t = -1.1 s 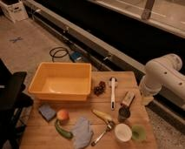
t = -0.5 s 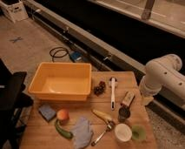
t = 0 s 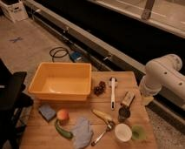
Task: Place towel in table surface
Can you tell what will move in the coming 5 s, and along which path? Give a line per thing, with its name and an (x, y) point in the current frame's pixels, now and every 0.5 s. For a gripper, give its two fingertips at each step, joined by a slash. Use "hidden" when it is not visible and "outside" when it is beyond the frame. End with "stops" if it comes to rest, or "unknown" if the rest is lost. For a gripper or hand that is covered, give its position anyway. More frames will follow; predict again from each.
robot's right gripper: (143, 107)/(139, 89) (143, 107)/(139, 89) (143, 107)/(139, 89) (139, 106)/(134, 89) (120, 106)/(113, 90) (107, 108)/(99, 93) (107, 109)/(99, 94) (98, 118)/(88, 104) (96, 124)/(86, 110) (95, 127)/(84, 113) (92, 129)/(81, 116)

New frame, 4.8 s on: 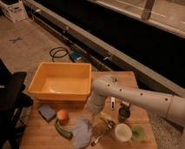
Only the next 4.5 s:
blue-gray towel: (82, 133) (82, 133) (81, 134) (81, 134) (79, 134) (82, 121) (88, 112) (86, 116) (85, 122) (83, 128)
robot's right gripper: (94, 127)/(83, 114) (91, 131)/(80, 118) (90, 135)/(79, 122) (87, 133)/(81, 125) (84, 127)/(83, 126) (86, 114)/(85, 113) (93, 107)/(92, 106) (91, 111)/(89, 108) (93, 123)/(84, 110) (93, 129)/(81, 112)

